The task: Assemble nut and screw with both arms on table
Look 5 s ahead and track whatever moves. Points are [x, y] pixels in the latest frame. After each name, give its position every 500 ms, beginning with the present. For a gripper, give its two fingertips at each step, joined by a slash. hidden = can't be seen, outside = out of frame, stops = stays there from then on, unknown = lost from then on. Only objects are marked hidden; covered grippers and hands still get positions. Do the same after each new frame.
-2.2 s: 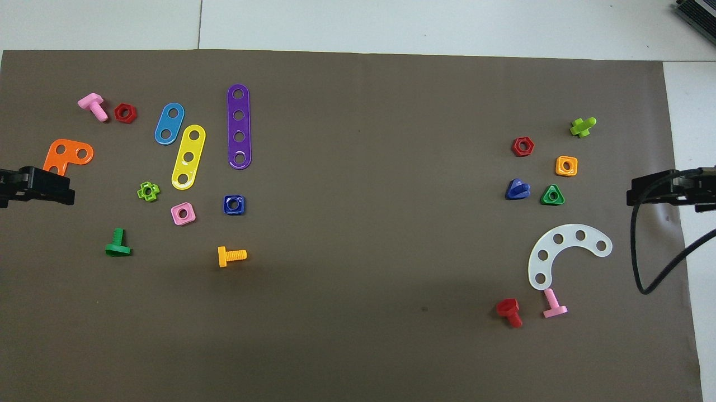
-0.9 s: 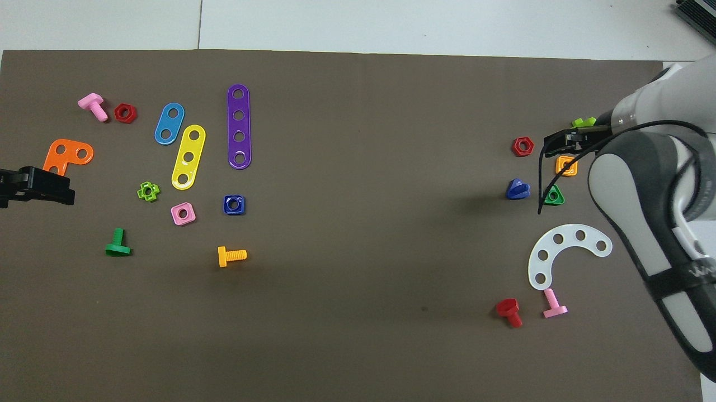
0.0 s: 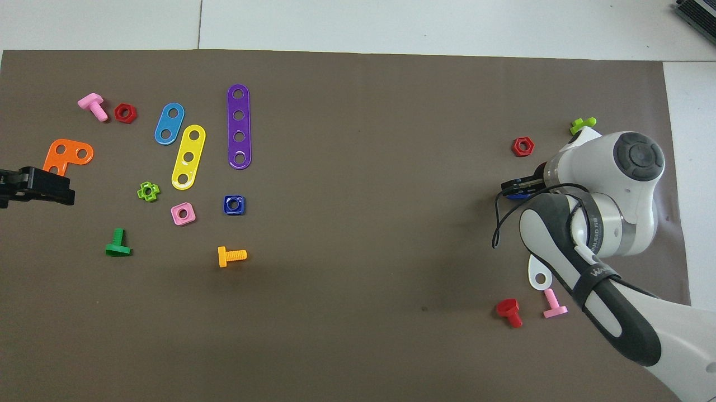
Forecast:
blue triangular-head screw: [518, 190] [518, 190] [518, 189] [516, 173] hidden hidden hidden hidden hidden hidden [339, 207]
robot's left gripper: [65, 196]/[2, 199] [65, 196]/[2, 199] [65, 196]/[2, 199] [65, 196]/[2, 199] [65, 196]/[2, 199] [65, 196]/[2, 199] [65, 196]/[2, 199] [65, 196]/[2, 199] [72, 196]/[9, 199] [89, 197]/[26, 197] [169, 183]/[111, 185]
robot's right gripper: [541, 185]/[507, 190] [532, 189]/[514, 192] [526, 190]/[518, 191] [527, 177]/[519, 178] [469, 167]/[460, 167] [379, 198]/[370, 197] [343, 208]/[335, 207] [350, 208]/[329, 205] [392, 179]/[349, 168] [530, 138]/[481, 125] [653, 160]/[593, 144]

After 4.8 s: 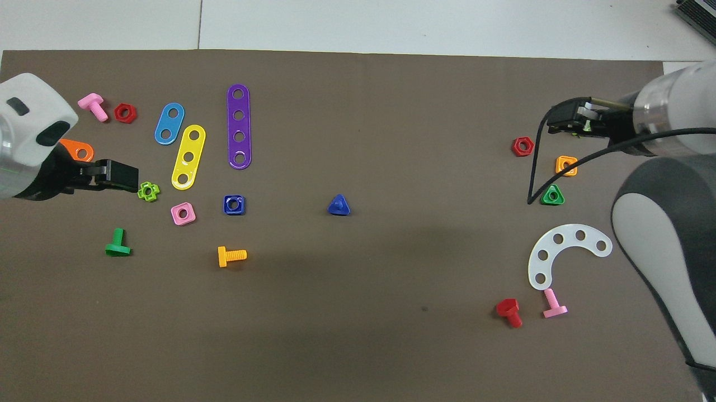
blue square nut: [234, 204] [234, 204] [234, 204] [234, 204] [234, 204] [234, 204] [234, 204] [240, 198] [248, 191] [277, 188] [314, 192]
robot's left gripper: [131, 184]/[70, 185] [206, 175]/[155, 175] [234, 179]/[195, 176] [247, 197]/[214, 193] [247, 201]/[217, 197] [246, 204]/[218, 201] [243, 204]/[221, 201] [242, 203]/[223, 201] [250, 189]/[230, 187] [287, 186]/[266, 185] [322, 190]/[301, 189]
robot's right gripper: [609, 144]/[554, 127] [705, 193]/[639, 181] [696, 207]/[630, 199] [694, 208]/[629, 201] [701, 209]/[638, 199] [700, 208]/[637, 198] [699, 207]/[636, 197] [704, 207]/[642, 196] [697, 206]/[635, 196] stops

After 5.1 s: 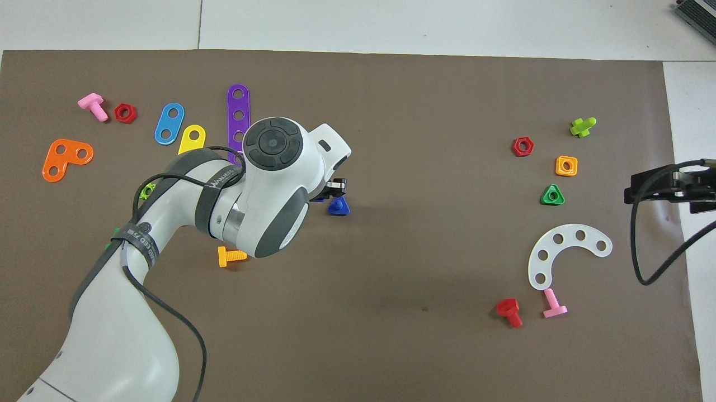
blue square nut: [319, 193] [338, 198] stops
robot's left gripper: [326, 191]/[305, 191] [341, 196]/[321, 195] stops

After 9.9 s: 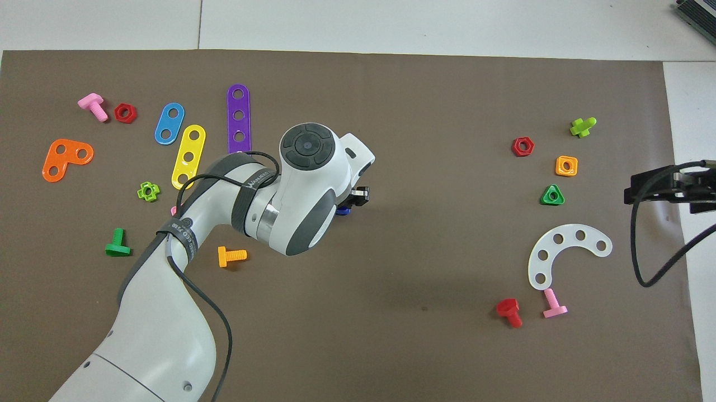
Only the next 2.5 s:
robot's left gripper: [347, 202]/[328, 202] [352, 202]/[321, 202] [351, 196]/[319, 196] [265, 158]/[227, 163] [137, 156]/[82, 163] [95, 184]/[31, 191]

